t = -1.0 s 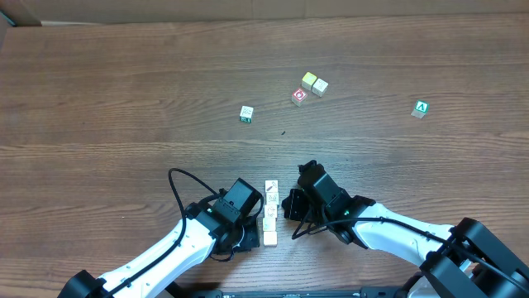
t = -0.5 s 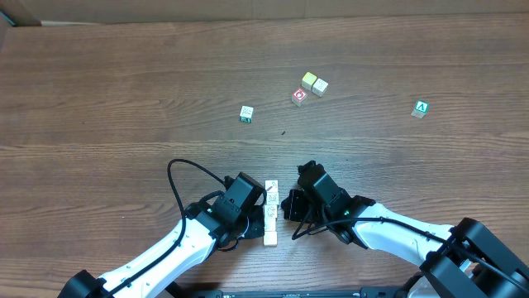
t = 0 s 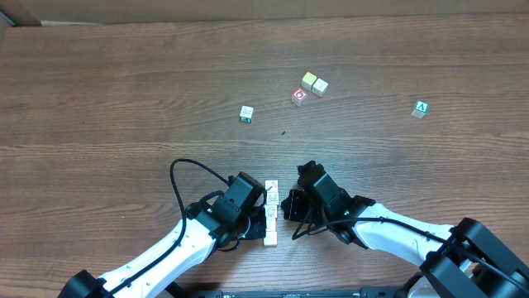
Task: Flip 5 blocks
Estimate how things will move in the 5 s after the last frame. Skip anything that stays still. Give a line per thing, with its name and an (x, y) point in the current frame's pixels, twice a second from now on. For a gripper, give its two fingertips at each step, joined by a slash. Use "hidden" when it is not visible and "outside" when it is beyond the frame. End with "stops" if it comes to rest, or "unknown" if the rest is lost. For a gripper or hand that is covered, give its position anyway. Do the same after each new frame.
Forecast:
robot's left gripper: (257, 224)/(257, 224) (259, 225)/(260, 225) (256, 229)/(256, 229) (256, 229)/(256, 229) (245, 215)/(245, 215) (191, 191)/(192, 191) (107, 232)/(127, 230) (91, 234)/(140, 231) (101, 208)/(149, 206) (148, 132)/(200, 145) (161, 163)/(205, 174)
robot's right gripper: (284, 205)/(284, 205) (284, 205)/(284, 205) (283, 204)/(283, 204) (281, 205)/(281, 205) (309, 197)/(309, 198) (344, 167)/(366, 175) (336, 146)/(380, 161) stops

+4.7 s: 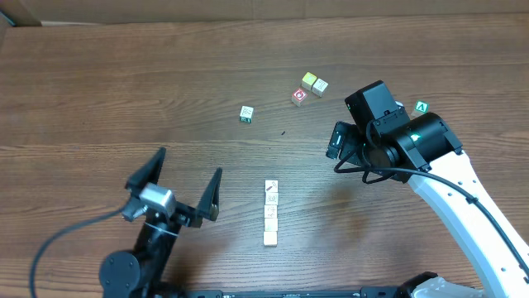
robot's left gripper: (159, 149)/(206, 165) (161, 167)/(204, 175) (153, 174)/(195, 177) stops
robot's right gripper: (336, 146)/(380, 161) (336, 146)/(380, 160) (336, 146)/(380, 160) (336, 146)/(380, 161) (336, 146)/(380, 161) (340, 147)/(384, 160) (379, 132)/(429, 126) (383, 181)/(430, 172) (372, 182)/(415, 171) stops

